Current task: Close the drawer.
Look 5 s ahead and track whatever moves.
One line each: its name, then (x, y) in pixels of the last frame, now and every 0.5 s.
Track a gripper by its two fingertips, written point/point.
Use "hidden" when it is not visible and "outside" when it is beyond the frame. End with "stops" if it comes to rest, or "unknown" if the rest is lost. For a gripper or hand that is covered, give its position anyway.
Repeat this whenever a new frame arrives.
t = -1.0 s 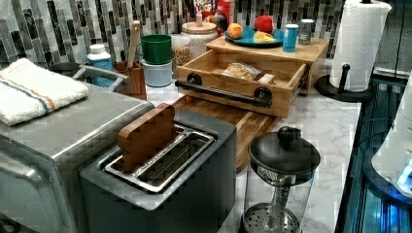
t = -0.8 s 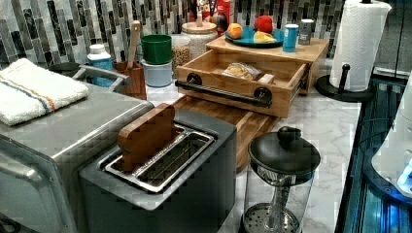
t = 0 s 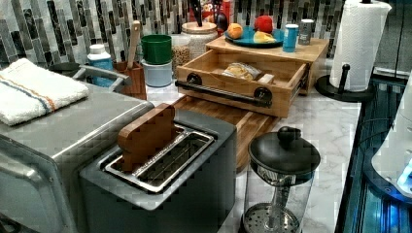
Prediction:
wooden drawer with black handle: (240, 81) (240, 81) (240, 81) (240, 81) (240, 81) (241, 80) (243, 79) (245, 78) (250, 74) (256, 70) (261, 66)
black robot gripper: (200, 26)/(216, 22) (194, 37)/(222, 32) (188, 56)/(211, 48) (190, 76)/(204, 70) (191, 96)/(197, 92) (197, 102)/(199, 99) (205, 98)/(208, 96) (213, 95)/(216, 93) (224, 88)/(226, 86) (235, 79)/(237, 78) (242, 74)/(244, 73)

